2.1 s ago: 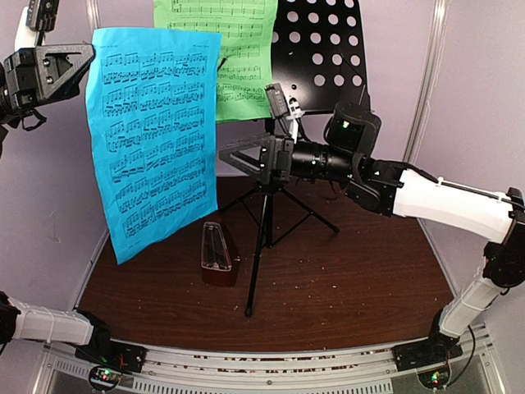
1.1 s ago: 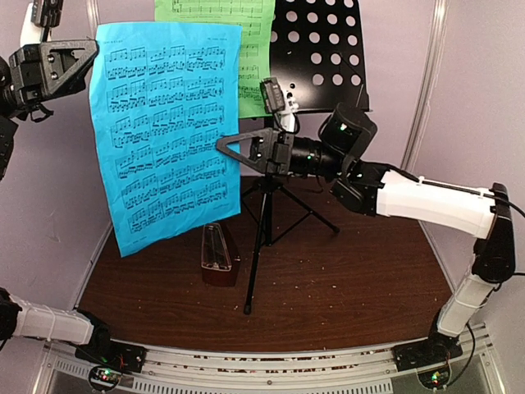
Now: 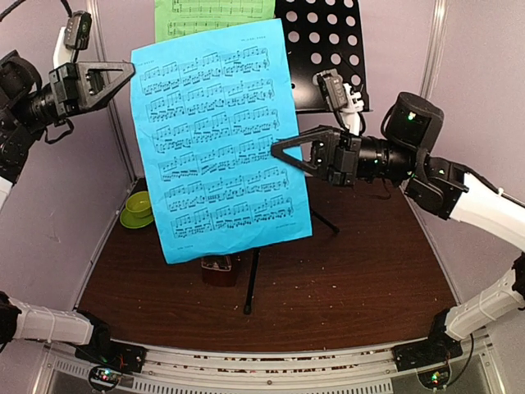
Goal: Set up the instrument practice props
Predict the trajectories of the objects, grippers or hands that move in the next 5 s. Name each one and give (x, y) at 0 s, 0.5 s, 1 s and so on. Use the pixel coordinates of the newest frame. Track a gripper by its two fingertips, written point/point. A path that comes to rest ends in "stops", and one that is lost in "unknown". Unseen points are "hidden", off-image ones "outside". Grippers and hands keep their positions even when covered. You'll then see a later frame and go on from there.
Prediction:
blue sheet music: (220, 143) (252, 184) (284, 226) (290, 248) (280, 262) (270, 271) (272, 245) (280, 208) (285, 217) (274, 233) (254, 210)
green sheet music: (216, 48) (228, 50) (241, 51) (245, 52) stops
black tripod music stand: (269, 130) (278, 129) (288, 128) (292, 128) stops
robot's left gripper: (136, 69)/(136, 69) (157, 109)/(159, 107) (188, 131)/(191, 154) (229, 165)/(230, 198) (188, 187)/(188, 229) (226, 221)/(224, 249) (213, 211)/(213, 211) (211, 189)/(211, 189) (212, 164)/(218, 196) (246, 199)/(250, 230) (236, 213)/(236, 213)
robot's right gripper: (272, 148)/(272, 148) (293, 182)/(293, 182) (316, 231)/(316, 231) (314, 248)/(314, 248) (301, 257)/(301, 257) (290, 267)/(290, 267) (318, 268)/(326, 223) (335, 225)/(338, 216) (322, 218)/(322, 218) (318, 233)/(318, 232) (319, 260)/(329, 234)

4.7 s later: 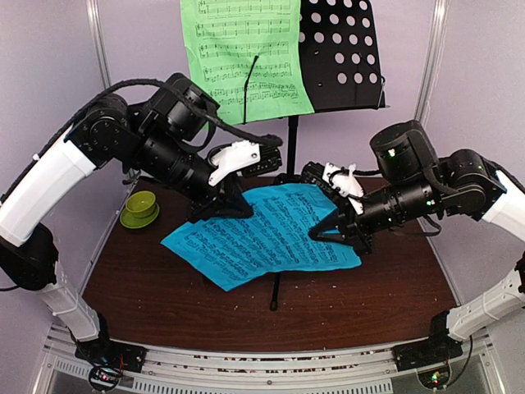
blue sheet music: (266, 235) (246, 193) (234, 150) (227, 122) (208, 98) (251, 74) (258, 56) (264, 50) (268, 56) (272, 59) (267, 53)
green sheet music: (245, 52) (245, 52) (245, 52) (238, 52) (204, 55) (185, 59) stops
black tripod music stand: (293, 128) (293, 128) (293, 128) (288, 130) (265, 137) (254, 141) stops
robot's left gripper: (250, 212)/(251, 216) (218, 187)/(218, 187) (204, 113)/(204, 113) (193, 84)/(193, 84) (175, 46)/(175, 46) (224, 27)/(224, 27) (222, 20)/(222, 19) (220, 43)/(220, 43) (222, 46)/(222, 46) (228, 47)/(228, 47) (224, 35)/(224, 35)
robot's right gripper: (310, 235)/(311, 233) (317, 266)/(330, 244) (274, 283)/(292, 266) (250, 287)/(268, 276) (220, 304)/(237, 289) (221, 289)/(237, 267) (288, 237)/(307, 213) (355, 159)/(374, 143) (361, 99)/(380, 97) (341, 78)/(360, 77) (339, 81)/(356, 79)

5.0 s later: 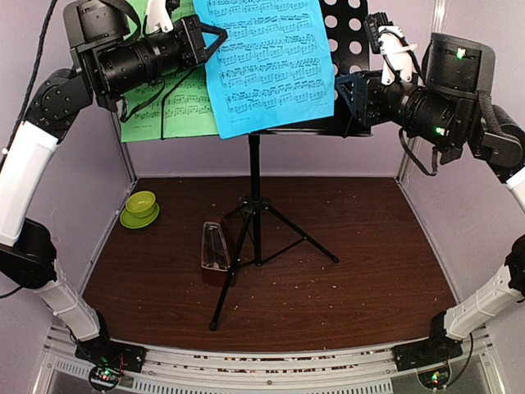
blue sheet music: (267, 53) (267, 50) (269, 49) (270, 49) (274, 48) (292, 50) (314, 54) (324, 55) (322, 53) stops
green sheet music: (185, 59) (185, 59) (188, 62) (190, 64) (171, 57) stops
robot's left gripper: (224, 35)/(224, 35) (224, 31)/(225, 31) (227, 31)/(228, 31) (227, 31)/(227, 31) (226, 25)/(226, 25) (257, 30)/(258, 30) (280, 27)/(280, 27) (283, 32)/(295, 36) (268, 15)/(299, 23) outside (93, 38)/(113, 27)
robot's right gripper: (339, 81)/(356, 79) (340, 84)/(348, 82) (341, 83)/(342, 83) (348, 83)/(349, 83) (348, 80)/(349, 80) (345, 79)/(346, 79) (345, 79)/(346, 79) (346, 79)/(347, 79) (346, 77)/(358, 76) (343, 76)/(368, 74) (344, 88)/(379, 81)

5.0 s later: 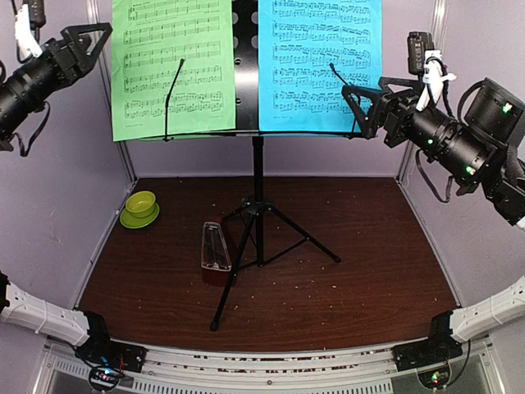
blue sheet music: (320, 55) (320, 55) (320, 55) (320, 55) (320, 55) (322, 54) (326, 51) (333, 47) stops
green sheet music: (173, 58) (173, 58) (173, 58) (173, 58) (173, 58) (175, 57) (187, 52) (206, 45) (212, 43) stops
black tripod music stand: (258, 142) (258, 142) (258, 142) (258, 142) (258, 142) (260, 141) (267, 135) (276, 124) (279, 120) stops
red-brown metronome: (220, 254) (220, 254) (220, 254) (220, 254) (220, 254) hidden hidden (226, 245) (226, 243) (227, 241) (228, 238)
robot's left gripper: (93, 38)/(113, 27) (69, 115)/(90, 101) (90, 187)/(108, 168) (163, 233)/(182, 227) (206, 289)/(218, 293) (222, 295)/(230, 299) (233, 278)/(238, 280) (243, 260)/(249, 262) (248, 245)/(255, 248) (237, 217)/(256, 222) (196, 199)/(229, 198)
robot's right gripper: (344, 88)/(379, 81) (362, 122)/(392, 109) (350, 209)/(378, 191) (329, 248)/(355, 233) (321, 276)/(343, 261) (315, 274)/(330, 266) (316, 250)/(328, 245) (319, 228)/(331, 224) (319, 214)/(331, 211) (315, 209)/(333, 204) (321, 210)/(346, 205)

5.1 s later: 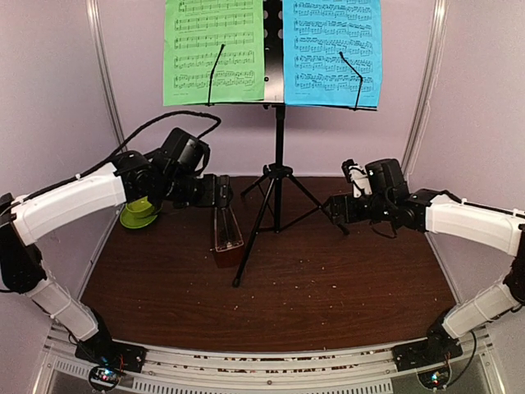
red-brown metronome: (228, 238) (228, 238) (221, 240) (201, 248) (239, 247) (274, 255) (292, 261) (293, 266) (294, 268) (292, 270) (292, 272)
robot's left gripper: (197, 197)/(231, 195) (207, 215)/(237, 210) (205, 218)/(223, 215) (179, 215)/(198, 214) (227, 210)/(246, 216) (278, 226)/(295, 233) (283, 227)/(313, 238) (227, 193)/(259, 199) (204, 194)/(227, 198) (198, 188)/(220, 194) (206, 194)/(228, 198)
robot's right gripper: (323, 208)/(350, 203) (341, 200)/(371, 199) (338, 200)/(368, 201) (335, 201)/(364, 202) (337, 205)/(366, 206) (342, 212)/(370, 212) (345, 217)/(371, 220) (326, 225)/(351, 224) (284, 245)/(304, 224) (286, 255)/(293, 239) (296, 258)/(299, 231)

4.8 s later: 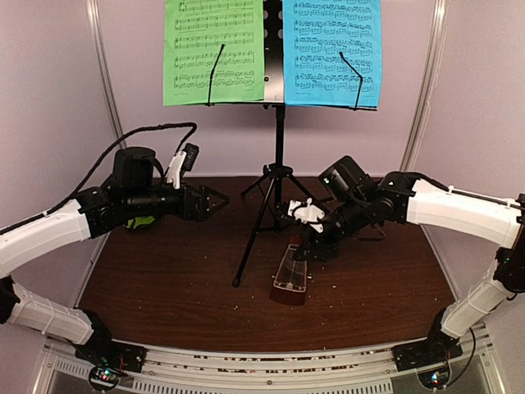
red-brown metronome: (291, 273) (295, 271) (297, 271) (297, 271) (299, 268) (301, 260) (290, 250) (277, 253) (276, 259) (278, 259) (281, 259)
robot's left gripper: (206, 195)/(228, 200) (200, 189)/(224, 193) (189, 188)/(216, 188) (180, 190)/(208, 191) (179, 192)/(207, 194) (196, 225)/(215, 236) (214, 245)/(227, 255) (226, 243)/(239, 274) (241, 244)/(251, 278) (249, 247)/(257, 277) (250, 246)/(257, 278)
robot's right gripper: (295, 257)/(298, 241) (291, 240)/(310, 212) (293, 209)/(331, 213) (282, 234)/(320, 237) (296, 245)/(318, 248) (308, 241)/(330, 241) (303, 223)/(319, 222) (290, 226)/(301, 220) stops

